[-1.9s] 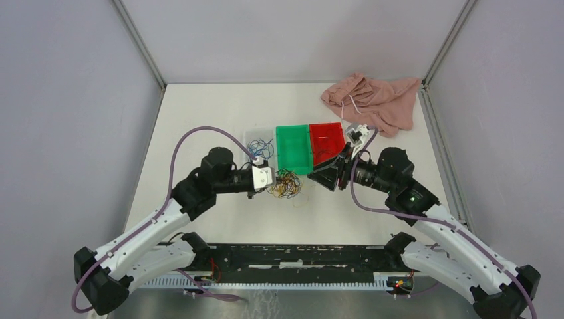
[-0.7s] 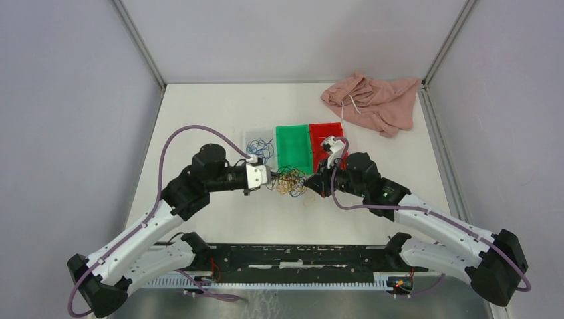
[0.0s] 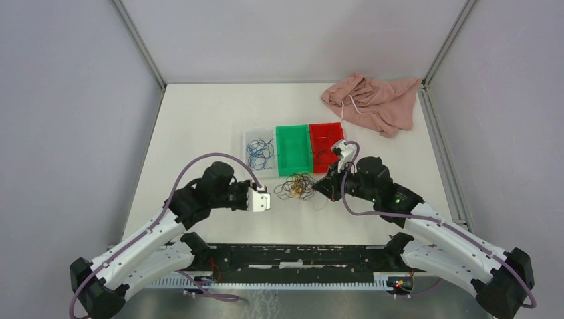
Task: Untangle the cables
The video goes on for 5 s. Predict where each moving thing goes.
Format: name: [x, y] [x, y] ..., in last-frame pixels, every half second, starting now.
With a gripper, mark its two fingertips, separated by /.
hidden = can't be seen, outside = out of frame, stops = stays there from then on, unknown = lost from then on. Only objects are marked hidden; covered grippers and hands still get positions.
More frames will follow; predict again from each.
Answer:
yellow cable: [299, 187] [287, 200] [279, 207] [279, 208] [280, 206] [276, 200] [272, 207] [271, 211] [266, 210] stops
blue cable: [299, 186] [289, 198] [279, 203] [281, 203] [284, 199] [293, 185] [310, 171] [309, 160] [275, 149] [261, 147] [259, 153]
long dark brown cable: [293, 186] [283, 199] [274, 205] [276, 205] [276, 204] [271, 200] [264, 204] [261, 207] [257, 209] stops
short dark cable: [293, 187] [283, 200] [274, 206] [276, 206] [276, 205] [271, 202] [264, 205] [261, 208] [257, 210] stops
robot's left gripper: [260, 190]/[260, 197] [272, 182]/[272, 204] [280, 187]/[280, 197] [278, 195]/[278, 195] [276, 195]/[276, 195] [262, 200]/[262, 200] [253, 206]/[253, 206] [263, 180]/[259, 206] [266, 161]/[272, 190] [224, 133]/[242, 154] [224, 135]/[241, 157]
robot's right gripper: [313, 186]/[313, 186] [299, 196]/[299, 196] [288, 200]/[288, 200] [286, 193]/[288, 190] [288, 186]/[288, 186] [303, 170]/[303, 170] [329, 139]/[329, 139] [312, 139]/[312, 139] [286, 136]/[286, 136] [260, 126]/[260, 126] [257, 138]/[257, 138]

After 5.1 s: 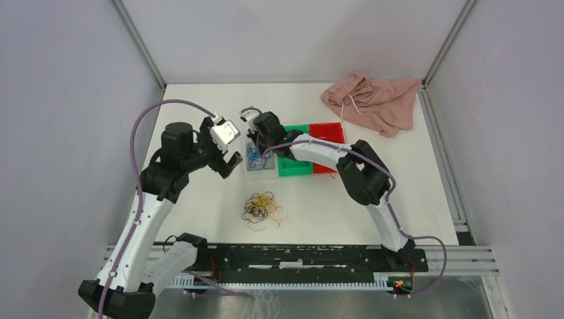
robot's left gripper: [225, 137]/[242, 158] [227, 142]/[242, 165] [229, 151]/[241, 175] [232, 158]/[241, 182] [234, 166]/[241, 189] [242, 182]/[247, 198] [255, 186]/[258, 198] [258, 192]/[258, 193] stops
robot's right gripper: [259, 143]/[259, 143] [258, 145]/[258, 145] [249, 134]/[257, 127] [264, 119]/[279, 108] [277, 183]/[284, 172] [269, 193]/[274, 184] [278, 195]/[284, 186] [262, 214]/[265, 202] [242, 218]/[243, 205] [243, 226]/[240, 216] [242, 216]/[242, 216]

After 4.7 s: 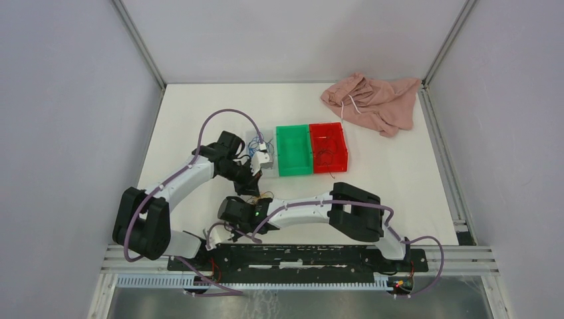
yellow cable: [263, 205] [263, 204] hidden [264, 204] [264, 204] hidden [266, 209] [261, 203] [272, 201] [307, 198] [295, 202]
long dark brown cable: [260, 204] [260, 204] hidden [260, 204] [260, 204] [256, 208] [266, 199] [284, 173] [289, 174] [298, 184] [287, 189]
short dark cable: hidden hidden hidden hidden hidden hidden [264, 209] [265, 198] [276, 194] [302, 192] [290, 197]
robot's left gripper: [260, 195]/[260, 195] [261, 196]/[261, 196] [261, 196]/[261, 196] [261, 197]/[261, 197] [261, 198]/[261, 198] [260, 197]/[260, 197] [255, 200]/[255, 200] [241, 202]/[241, 202] [236, 180]/[241, 204] [248, 163]/[255, 188] [267, 148]/[273, 169]
robot's right gripper: [242, 221]/[240, 217] [245, 212]/[245, 212] [246, 210]/[245, 198] [242, 213]/[240, 204] [251, 210]/[251, 210] [254, 196]/[254, 196] [278, 167]/[278, 167] [317, 137]/[317, 137] [302, 144]/[302, 144] [285, 160]/[285, 160] [274, 167]/[274, 167]

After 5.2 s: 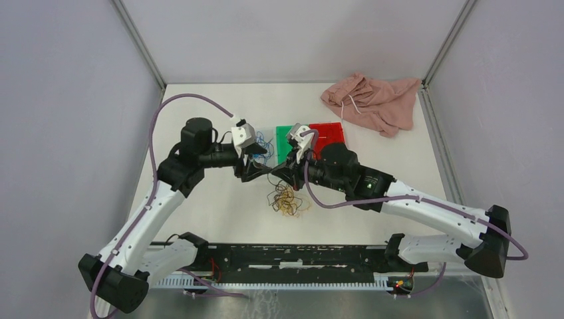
yellow cable: [289, 204] [290, 203] [289, 201] [286, 199] [282, 199] [278, 205] [277, 207] [276, 210] [282, 214] [281, 210] [276, 201]
short dark cable: [285, 199] [286, 199] [287, 198] [284, 194] [279, 193] [276, 198] [274, 201] [271, 205] [276, 208] [276, 206] [272, 201]
robot's left gripper: [269, 153]/[273, 171] [263, 159]/[268, 184] [272, 159]/[277, 176] [273, 162]/[275, 165] [273, 161]/[273, 163] [273, 165]/[273, 165] [274, 167]/[274, 167] [274, 164]/[274, 164] [276, 148]/[276, 148] [275, 156]/[275, 156] [274, 159]/[274, 159]
robot's right gripper: [272, 169]/[272, 169] [276, 164]/[276, 164] [274, 163]/[274, 163] [269, 163]/[269, 163] [270, 167]/[270, 167] [280, 167]/[287, 158] [274, 164]/[285, 154] [263, 167]/[273, 158] [261, 178]/[270, 171] [283, 160]/[296, 151] [278, 159]/[290, 148]

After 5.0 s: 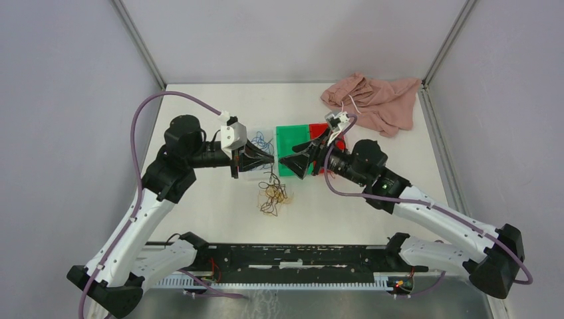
yellow cable: [275, 199] [283, 214] [288, 210] [285, 204] [280, 210] [271, 208] [277, 204] [273, 208] [264, 212] [279, 209] [288, 221]
long dark brown cable: [271, 187] [275, 194] [279, 191] [276, 187] [275, 191] [273, 192] [275, 191] [270, 190] [264, 186] [272, 170] [267, 157]
short dark cable: [271, 200] [277, 209] [281, 206] [278, 200] [277, 206] [273, 207] [276, 205] [271, 204] [264, 202] [277, 201] [281, 208]
robot's left gripper: [274, 159]/[274, 159] [275, 159]/[275, 159] [275, 147]/[275, 147] [274, 148]/[274, 148] [273, 153]/[273, 153] [274, 154]/[274, 154] [274, 154]/[274, 154] [275, 154]/[275, 154] [276, 145]/[276, 145] [273, 124]/[273, 124] [265, 104]/[265, 104]
robot's right gripper: [280, 158]/[292, 148] [261, 164]/[271, 155] [256, 174]/[264, 169] [270, 167]/[281, 161] [278, 157]/[288, 149] [266, 160]/[272, 152] [268, 166]/[275, 156] [253, 168]/[260, 160] [249, 178]/[256, 172] [255, 186]/[263, 181] [264, 195]/[271, 191]

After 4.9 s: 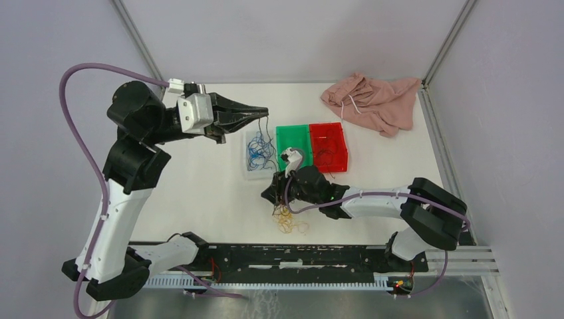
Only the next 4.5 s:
long dark brown cable: [271, 162] [253, 138] [225, 61] [204, 78] [262, 126] [271, 163] [281, 145] [303, 121] [321, 131] [323, 144]
short dark cable: [281, 206] [279, 216] [274, 217] stops
robot's left gripper: [269, 111]/[269, 111] [234, 59]/[234, 59] outside outside [263, 99]/[263, 99] [271, 115]/[271, 115] [272, 119]/[272, 119] [264, 118]/[271, 149] [257, 126]/[267, 156] [256, 126]/[266, 156]
robot's right gripper: [262, 193]/[269, 189] [270, 197]/[278, 193] [278, 198]/[286, 194] [275, 190]/[290, 181] [276, 161]/[294, 138] [264, 152]/[281, 126] [272, 131]/[272, 131] [310, 112]/[310, 112] [334, 115]/[334, 115] [333, 137]/[333, 137]

